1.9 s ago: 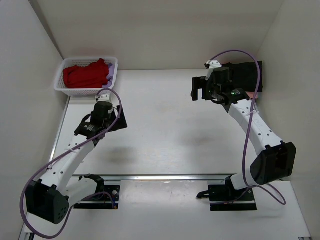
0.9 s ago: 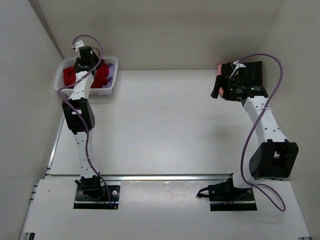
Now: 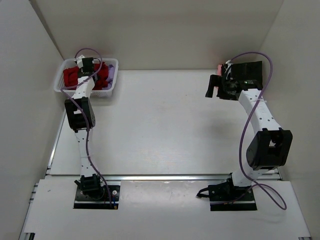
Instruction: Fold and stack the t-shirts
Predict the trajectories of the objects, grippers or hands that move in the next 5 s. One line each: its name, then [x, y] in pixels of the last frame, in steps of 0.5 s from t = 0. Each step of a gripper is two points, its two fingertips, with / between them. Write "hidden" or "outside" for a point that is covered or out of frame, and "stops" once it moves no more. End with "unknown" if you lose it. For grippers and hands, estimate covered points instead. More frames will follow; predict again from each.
red t-shirt: [86, 76] [93, 77] [89, 72] [94, 64] [152, 115] [159, 124] [160, 124] [168, 125] [169, 118] [159, 127] [157, 130]
white plastic basket: [86, 77] [94, 82] stops
lavender t-shirt: [92, 78] [99, 84] stops
robot's left gripper: [94, 80]/[94, 80] [93, 69]/[93, 69] [86, 65]/[86, 65] [89, 21]/[89, 21] [122, 82]/[125, 80] [131, 107]/[138, 104] [139, 128]/[145, 127] [131, 116]/[131, 116] [108, 99]/[108, 99] [114, 119]/[114, 119] [113, 127]/[113, 127]
robot's right gripper: [206, 95]/[223, 98] [203, 99]/[221, 100] [203, 106]/[221, 107] [208, 107]/[226, 109] [213, 106]/[231, 110] [191, 114]/[207, 115] [185, 136]/[197, 135] [201, 127]/[202, 127] [225, 96]/[227, 96] [198, 111]/[209, 111] [164, 154]/[175, 148]

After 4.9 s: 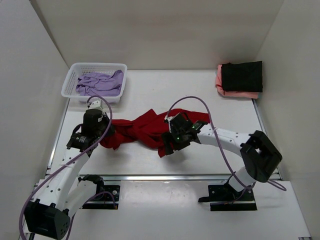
red t-shirt: [157, 130] [156, 130] [154, 131] [154, 131] [150, 126] [150, 82] [158, 82] [170, 68] [166, 90] [164, 118] [165, 119]
robot's left gripper: [114, 127]/[114, 127] [108, 132]/[115, 130] [109, 134]/[117, 132] [104, 140]/[113, 137] [106, 127]/[106, 127] [99, 46]/[99, 46] [98, 46]/[98, 46] [126, 42]/[126, 42] [110, 88]/[118, 86] [117, 136]/[128, 132] [117, 135]/[125, 132]
robot's right gripper: [166, 153]/[176, 148] [159, 149]/[160, 149] [181, 151]/[182, 150] [185, 150]/[186, 150] [187, 146]/[189, 146] [218, 60]/[220, 60] [236, 62]/[238, 62] [227, 46]/[228, 46] [227, 92]/[229, 92] [215, 147]/[216, 148] [214, 145]/[216, 145]

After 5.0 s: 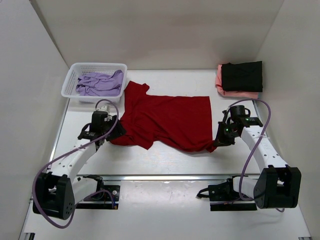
red t-shirt: [165, 119] [165, 119] [165, 119] [165, 119] [165, 119] [165, 119] [165, 119] [165, 119] [165, 119] [157, 109] [165, 78]
robot's left gripper: [117, 134]/[125, 131] [120, 130]/[126, 127] [123, 128]/[128, 126] [120, 128]/[129, 125] [121, 131]/[129, 129] [124, 113]/[127, 112] [121, 114]/[127, 111] [119, 126]/[126, 124] [121, 124]/[121, 124] [121, 90]/[121, 90] [98, 20]/[98, 20]
robot's right gripper: [214, 145]/[215, 145] [212, 144]/[214, 144] [212, 142]/[213, 143] [212, 142]/[213, 142] [211, 142]/[212, 142] [211, 142]/[212, 142] [211, 142]/[212, 142] [212, 143]/[213, 143] [211, 143]/[213, 143] [216, 131]/[218, 132] [243, 80]/[245, 80]

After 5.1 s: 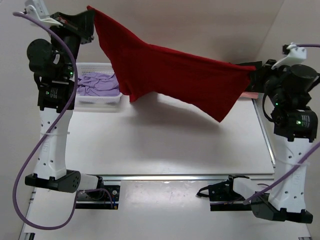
red t-shirt: [167, 70] [165, 82] [175, 80] [167, 79] [172, 112] [175, 119] [178, 116] [177, 123] [177, 127] stops
robot's left gripper: [91, 8]/[91, 8] [105, 6]/[105, 6] [118, 18]/[118, 18] [117, 78]/[117, 78] [123, 140]/[123, 140] [119, 132]/[119, 132] [109, 128]/[109, 128] [119, 146]/[123, 145] [129, 134]/[129, 134] [144, 108]/[144, 108] [156, 100]/[156, 100]
robot's right gripper: [252, 72]/[254, 72] [237, 58]/[238, 58] [229, 42]/[230, 42] [221, 105]/[222, 106] [218, 152]/[219, 153] [225, 159]/[226, 160] [239, 145]/[240, 146] [236, 154]/[238, 155] [227, 159]/[229, 159] [222, 155]/[224, 156] [221, 154]/[222, 154]

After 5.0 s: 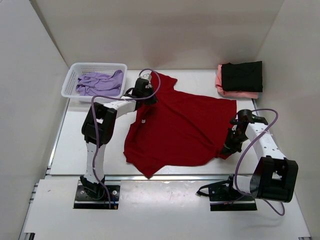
red t-shirt: [177, 127] [177, 127] [177, 127] [176, 126] [175, 126] [169, 124] stops
robot's left gripper: [157, 100]/[157, 100] [138, 102]/[138, 102] [131, 96]/[131, 96] [153, 100]/[153, 100] [140, 105]/[140, 105] [130, 107]/[131, 106] [126, 107]/[127, 106] [122, 98]/[122, 98] [123, 132]/[126, 132] [121, 154]/[126, 152] [125, 154]/[127, 153]
robot's right gripper: [221, 153]/[222, 154] [221, 152]/[222, 153] [221, 152]/[222, 153] [221, 152]/[223, 152] [221, 152]/[223, 152] [222, 152]/[223, 153] [226, 156]/[228, 156] [233, 158]/[235, 158] [232, 151]/[233, 151] [229, 149]/[230, 149] [228, 149]/[229, 149]

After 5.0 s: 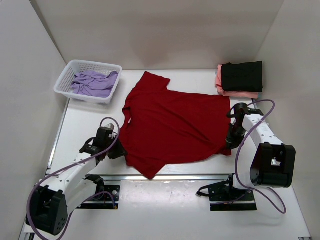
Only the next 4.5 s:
red t-shirt: [170, 125] [170, 125] [170, 125] [170, 125] [172, 116] [173, 115] stops
robot's left gripper: [125, 154]/[127, 153] [127, 153]/[127, 153] [125, 155]/[127, 154] [126, 155]/[126, 155] [134, 98]/[134, 98] [138, 97]/[138, 97] [136, 92]/[136, 92] [134, 92]/[134, 92] [133, 87]/[136, 86] [129, 107]/[134, 106]
robot's right gripper: [228, 149]/[229, 149] [227, 150]/[229, 150] [225, 149]/[226, 150] [223, 149]/[224, 149] [220, 147]/[221, 148] [223, 138]/[224, 139] [226, 133]/[227, 134] [227, 134]/[228, 135] [228, 135]/[230, 136] [228, 134]/[233, 137]

